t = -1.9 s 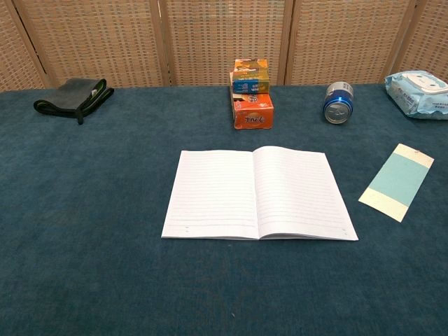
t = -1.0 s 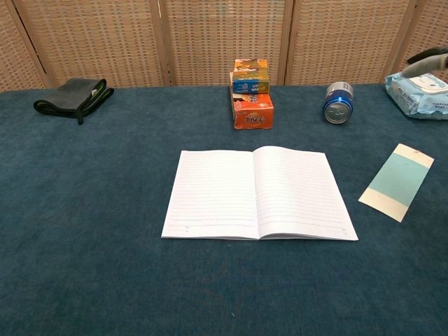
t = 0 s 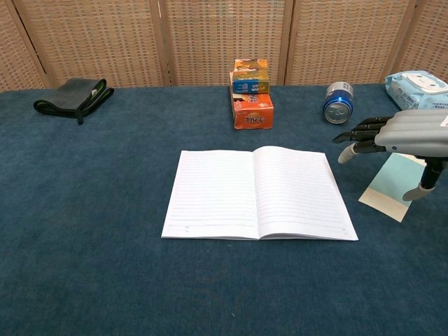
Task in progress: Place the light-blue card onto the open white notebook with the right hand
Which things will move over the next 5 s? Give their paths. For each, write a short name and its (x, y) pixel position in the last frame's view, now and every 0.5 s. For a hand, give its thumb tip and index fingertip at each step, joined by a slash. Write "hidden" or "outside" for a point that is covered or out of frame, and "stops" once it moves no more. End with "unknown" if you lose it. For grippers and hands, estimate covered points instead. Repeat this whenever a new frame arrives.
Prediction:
light-blue card with cream ends: (398, 181) (398, 181) (399, 181) (399, 181) (400, 181) (403, 180) (382, 142) (329, 113) (256, 124) (231, 153) (230, 172)
right robot hand: (405, 198)/(341, 160) (406, 197)/(345, 169) (414, 195)/(355, 169) (428, 199)/(367, 174) (429, 201)/(371, 177) (420, 199)/(375, 179) (396, 164)/(356, 146) (345, 135)/(304, 121) (276, 141)/(230, 141) (252, 165)/(202, 177) (255, 174)/(193, 187)

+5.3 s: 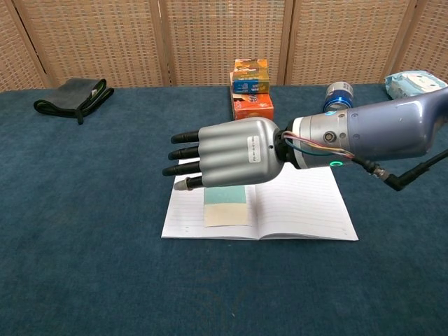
light-blue card with cream ends: (224, 184) (224, 183) (224, 183) (224, 183) (224, 184) (231, 187) (240, 193) (238, 193) (238, 190) (240, 193) (240, 194)
right robot hand: (255, 171)/(176, 186) (247, 157)/(177, 171) (245, 153)/(202, 160) (247, 173)/(210, 180) (251, 185)/(215, 192) (262, 198)/(223, 203) (274, 209)/(232, 210) (270, 211)/(229, 210) (268, 209)/(229, 208) (270, 211)/(230, 210) (270, 212)/(231, 211)

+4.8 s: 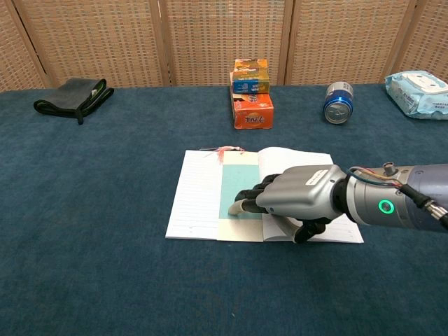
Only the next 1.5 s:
right robot hand: (271, 213)/(231, 213) (270, 209)/(230, 209) (268, 207)/(229, 209) (253, 176)/(206, 169)

